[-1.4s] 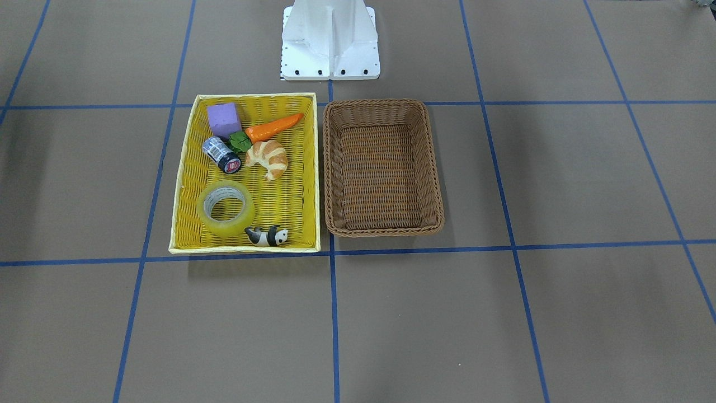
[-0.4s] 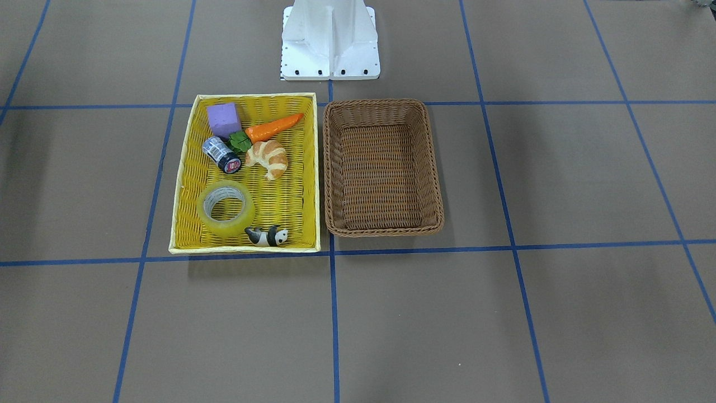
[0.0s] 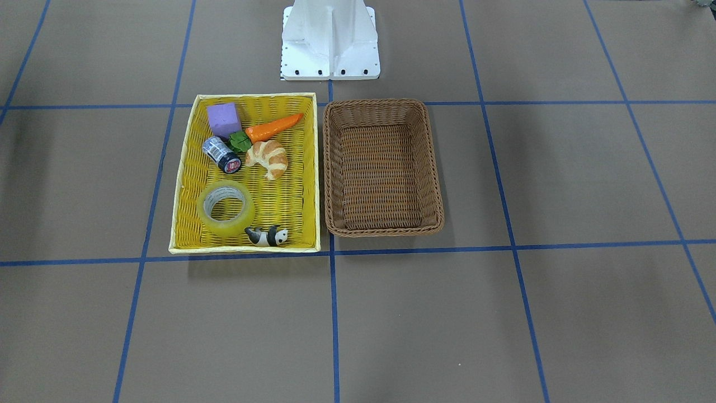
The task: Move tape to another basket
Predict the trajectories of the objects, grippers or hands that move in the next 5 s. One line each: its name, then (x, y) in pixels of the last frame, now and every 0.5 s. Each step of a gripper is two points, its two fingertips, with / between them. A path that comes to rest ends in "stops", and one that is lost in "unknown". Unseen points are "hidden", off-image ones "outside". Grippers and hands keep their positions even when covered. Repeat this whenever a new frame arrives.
yellow tape roll: (227, 208) (227, 208) (227, 208) (227, 208) (227, 208) (227, 208) (227, 208) (227, 208) (227, 208) (227, 208) (243, 196)
robot's right gripper: outside outside outside outside (138, 192)/(93, 224) (199, 185)/(162, 215) (212, 192)/(177, 220) (220, 198)/(185, 226) (226, 202)/(193, 229) (223, 208)/(198, 228) (212, 216)/(204, 222)

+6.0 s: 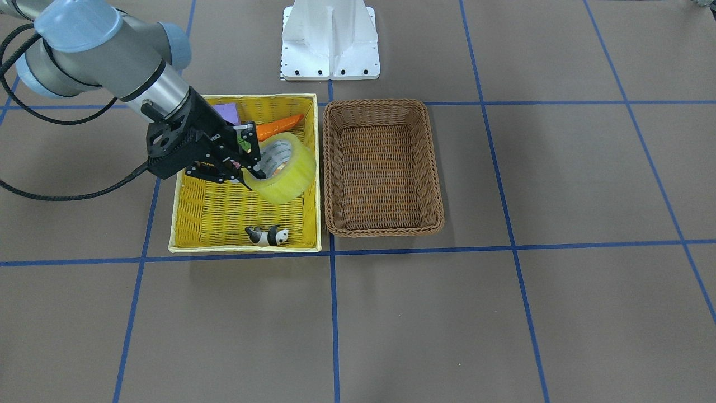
yellow tape roll: (280, 168) (337, 122) (355, 80) (366, 39) (371, 21) (371, 14) (371, 13) (371, 13) (371, 13) (377, 16) (382, 18)
robot's left gripper: outside (686, 175)/(664, 162) (541, 146)/(540, 119) (453, 84)/(460, 47) (409, 40)/outside (405, 26)/outside (400, 14)/outside (388, 11)/outside (383, 5)/outside outside outside
robot's right gripper: (277, 178)/(268, 183) (329, 138)/(322, 144) (349, 96)/(344, 104) (359, 59)/(354, 68) (368, 32)/(363, 41) (366, 30)/(361, 40) (365, 32)/(360, 42) (365, 31)/(360, 41) (365, 30)/(359, 41) (363, 8)/(347, 46) (302, 41)/(283, 80)

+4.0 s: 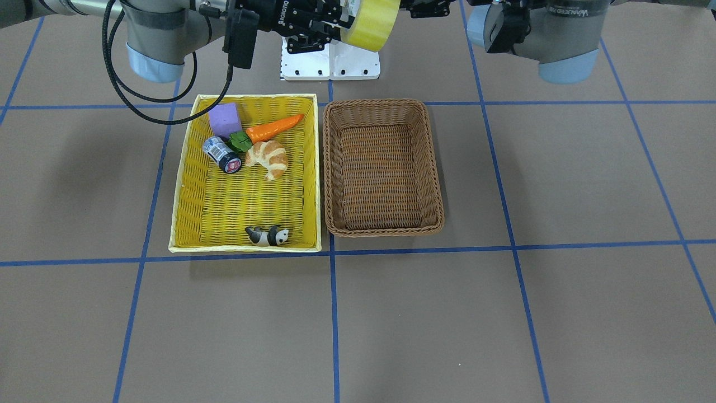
yellow tape roll: (371, 13) (377, 16) (382, 18) (379, 61) (385, 100) (393, 125) (386, 142) (379, 154) (375, 163) (372, 173) (371, 175)
robot's left gripper: (383, 5)/outside outside outside (372, 53)/(370, 48) (374, 96)/(368, 93) (379, 121)/(371, 120) (377, 134)/(368, 134) (364, 158)/(355, 159) (398, 145)/(362, 148) (476, 114)/(432, 113) (612, 126)/(562, 124)
robot's right gripper: (365, 30)/(359, 41) (363, 8)/(347, 46) (302, 41)/(283, 80) (165, 112)/(142, 144) (37, 204)/outside outside outside outside outside outside outside

